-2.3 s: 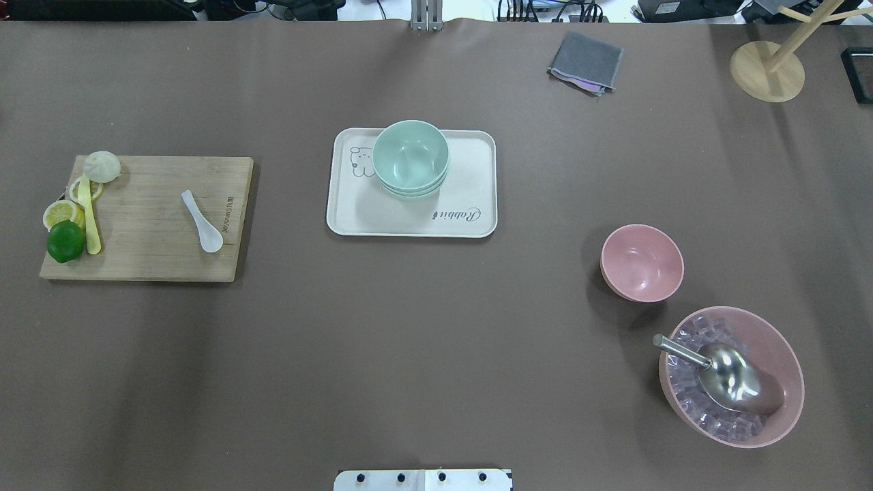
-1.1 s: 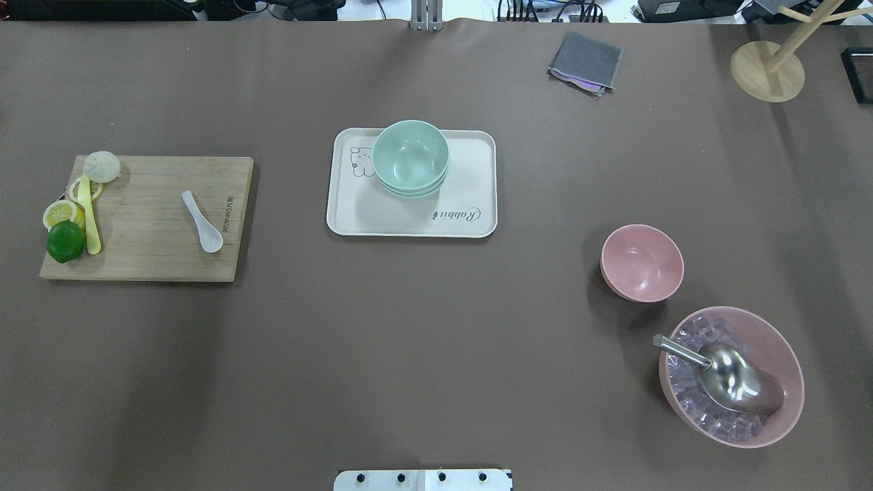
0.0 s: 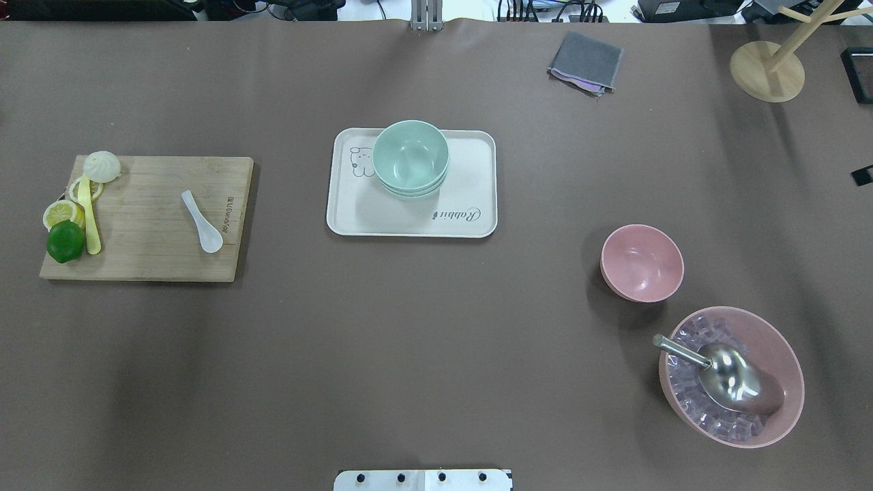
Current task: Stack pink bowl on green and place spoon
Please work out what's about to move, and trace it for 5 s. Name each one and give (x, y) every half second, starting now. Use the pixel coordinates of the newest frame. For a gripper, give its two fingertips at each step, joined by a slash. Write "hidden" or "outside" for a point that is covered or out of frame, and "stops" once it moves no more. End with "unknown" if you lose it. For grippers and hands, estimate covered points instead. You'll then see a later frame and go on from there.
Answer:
small pink bowl: (642, 263) (642, 263) (642, 263) (641, 261) (629, 248) (617, 235) (579, 207) (485, 148) (417, 123) (404, 135) (403, 147)
robot's right gripper: (861, 186)/outside (720, 201)/(762, 187) (657, 223)/(701, 209) (644, 240)/(686, 227) (656, 239)/(667, 235) (658, 235)/(660, 234) (617, 196)/(619, 196) (524, 143)/(526, 143) (458, 121)/(460, 122) (441, 138)/(443, 138) (443, 147)/(445, 148)

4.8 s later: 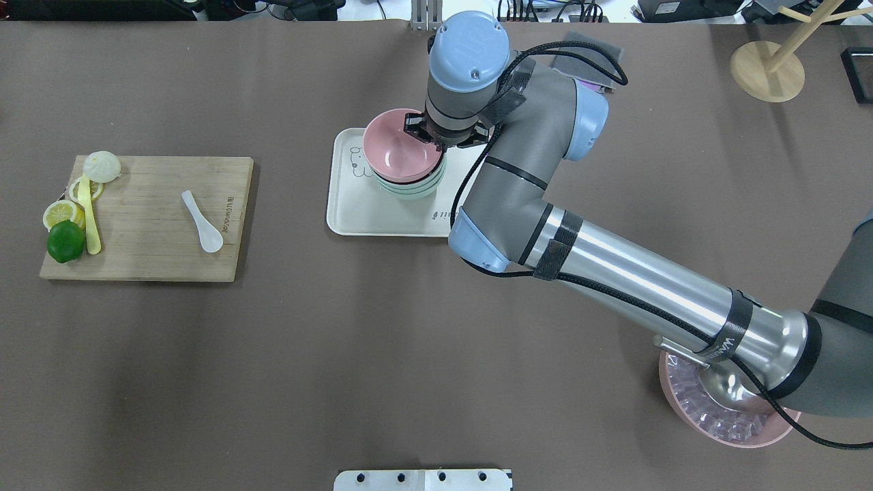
white ceramic spoon: (203, 225) (203, 225) (203, 225) (203, 225) (203, 225) (203, 225) (203, 225) (203, 225) (203, 226) (216, 220) (251, 204)
robot's left gripper: outside outside outside outside outside (21, 152)/(74, 142) (141, 194)/(191, 178) (165, 217)/(209, 202) (186, 214)/(203, 208) (199, 209)/(207, 206) (243, 185)/(251, 181)
robot's right gripper: (443, 145)/(445, 146) (445, 150)/(448, 150) (448, 148)/(450, 148) (438, 134)/(467, 138) (484, 120)/(535, 120) (575, 98)/(625, 90) (698, 102)/(749, 93) (820, 121)/outside (839, 129)/outside (840, 129)/outside (849, 144)/outside

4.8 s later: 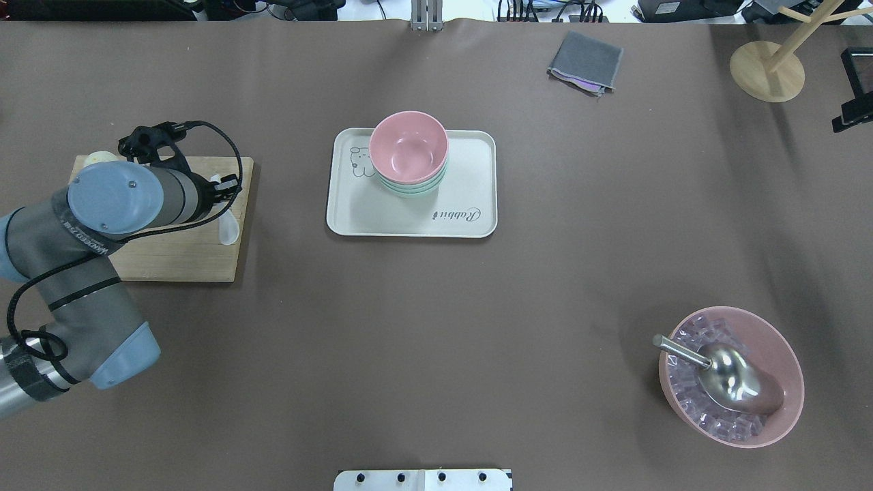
white ceramic spoon: (225, 215) (299, 183) (373, 151) (396, 145) stops
robot's left gripper: (219, 198)/(227, 194) (291, 158)/(299, 154) (368, 128)/(375, 123) (386, 136)/(393, 131) (377, 148)/(411, 124) (326, 168)/(377, 149) (180, 168)/(243, 174) outside/(50, 163) outside outside outside
robot's right gripper: (844, 135)/outside (858, 156)/outside (870, 161)/outside outside outside outside outside outside outside outside outside

